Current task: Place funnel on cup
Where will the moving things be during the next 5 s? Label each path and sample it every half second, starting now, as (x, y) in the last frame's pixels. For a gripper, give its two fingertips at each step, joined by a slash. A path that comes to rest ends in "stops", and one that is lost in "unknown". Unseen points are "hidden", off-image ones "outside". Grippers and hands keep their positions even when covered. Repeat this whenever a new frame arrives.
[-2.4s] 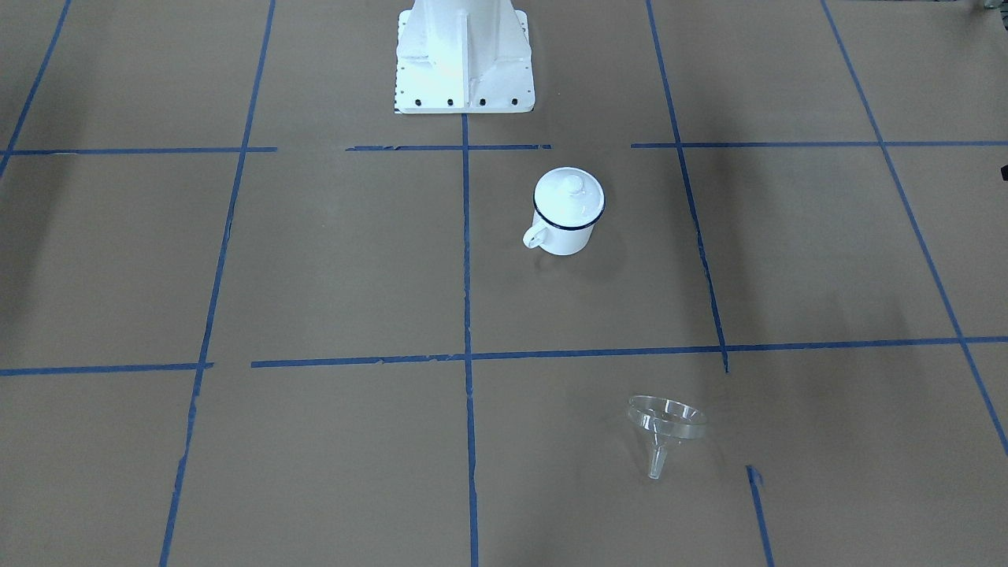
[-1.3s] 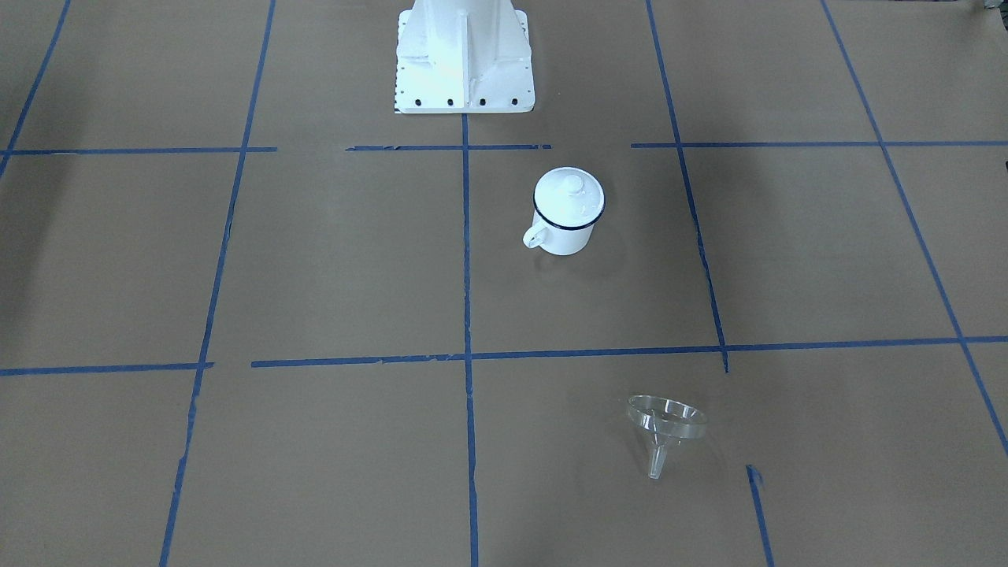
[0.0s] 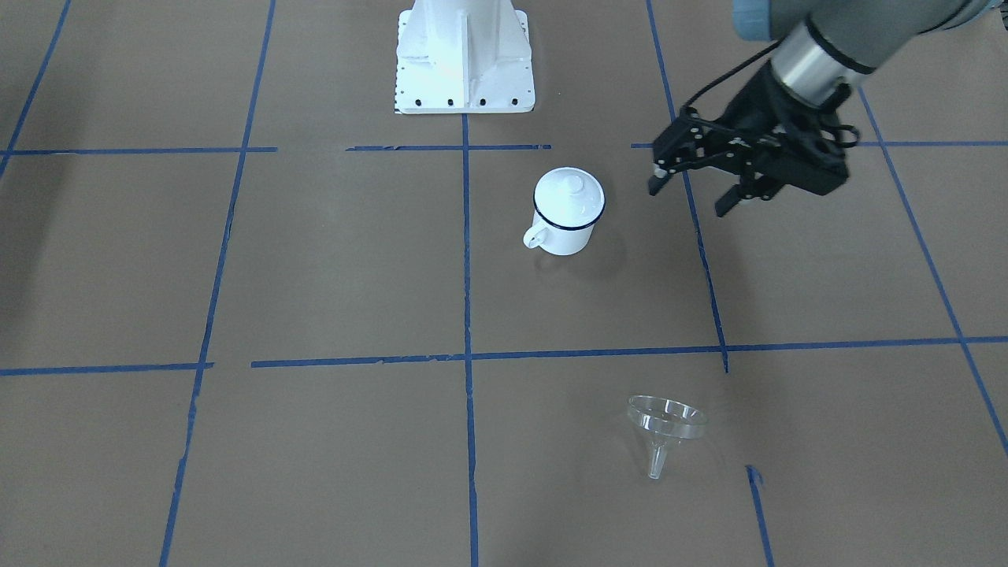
white round lid: (569, 195) (569, 195) (569, 195) (569, 195) (569, 195) (569, 195) (569, 195) (569, 195) (577, 193) (617, 184) (656, 174)
robot's left gripper: (721, 215)/(658, 194) (627, 199)/(565, 196) (606, 189)/(548, 194) (605, 186)/(549, 193) (603, 188)/(549, 194) (602, 192)/(553, 197) (597, 194)/(558, 198) (595, 191)/(556, 195) (586, 190)/(558, 192) (596, 173)/(573, 174) (723, 165)/(698, 162)

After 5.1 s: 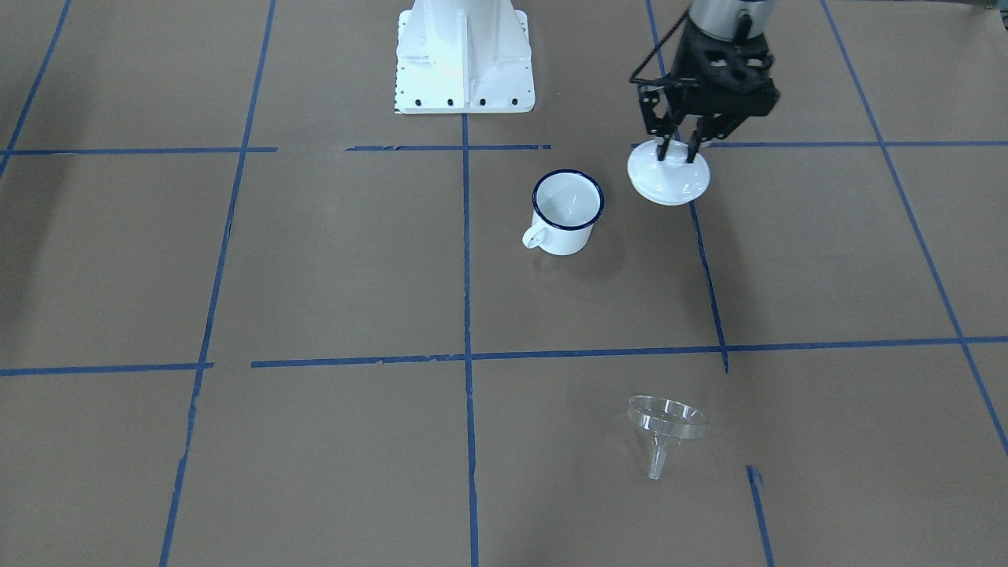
white round lid: (668, 172) (663, 198) (658, 224) stops
clear plastic funnel: (663, 428) (663, 428) (663, 428) (663, 428) (663, 428) (663, 428) (663, 428) (663, 429) (666, 435) (665, 439) (642, 419)
robot's left gripper: (741, 174)/(717, 170) (715, 230)/(693, 226) (676, 227)/(656, 223) (670, 224)/(649, 220) (690, 223)/(638, 213) (676, 247)/(627, 251) (651, 323)/(627, 340) (657, 387)/(653, 415) (671, 423)/(675, 454) (675, 444)/(676, 453) (681, 451)/(681, 452)

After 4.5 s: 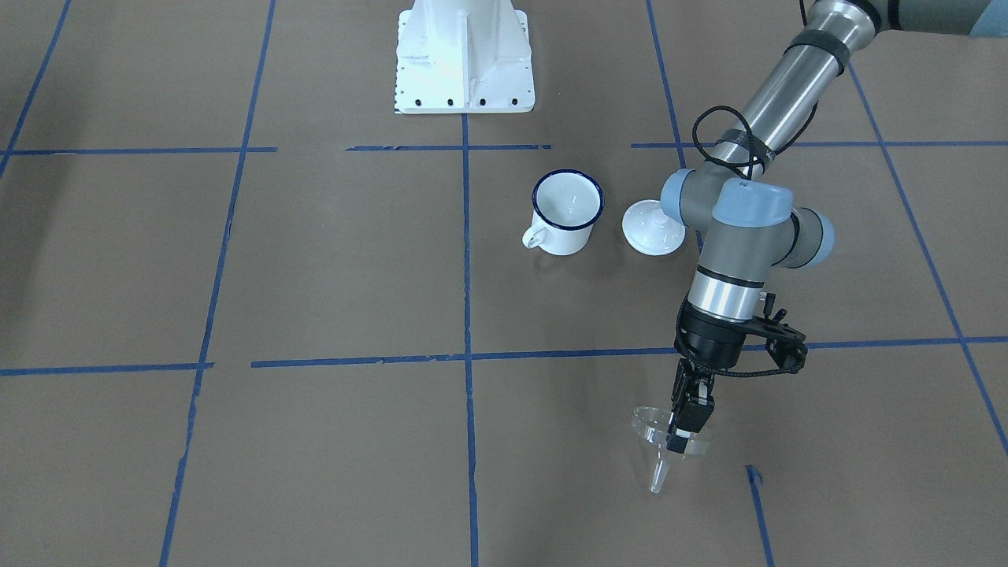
clear plastic funnel: (668, 441) (644, 421) (620, 401) (605, 341) (598, 240) (592, 168) (584, 173) (577, 177) (572, 183) (570, 189) (570, 192)
robot's left gripper: (674, 442)/(676, 455) (681, 451)/(681, 452) (654, 428)/(654, 429) (599, 315)/(598, 316) (574, 202)/(573, 202) (572, 151)/(570, 152) (564, 163)/(562, 164) (548, 177)/(546, 178) (544, 192)/(542, 193) (544, 196)/(542, 197) (543, 201)/(541, 202)

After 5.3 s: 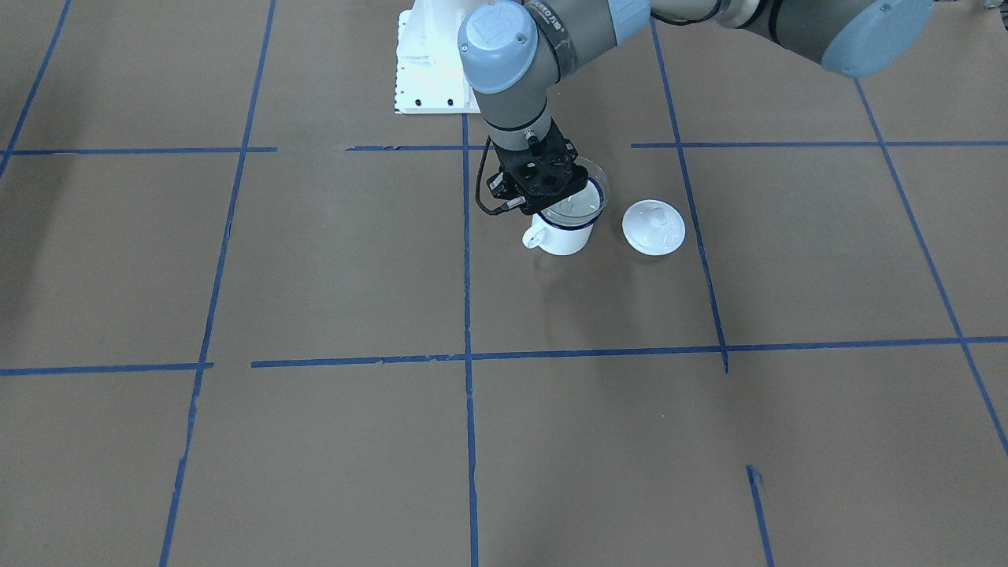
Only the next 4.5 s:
robot's left gripper: (543, 201)/(541, 202) (572, 185)/(528, 201) (686, 177)/(621, 176) (957, 219)/(882, 205) outside outside stops

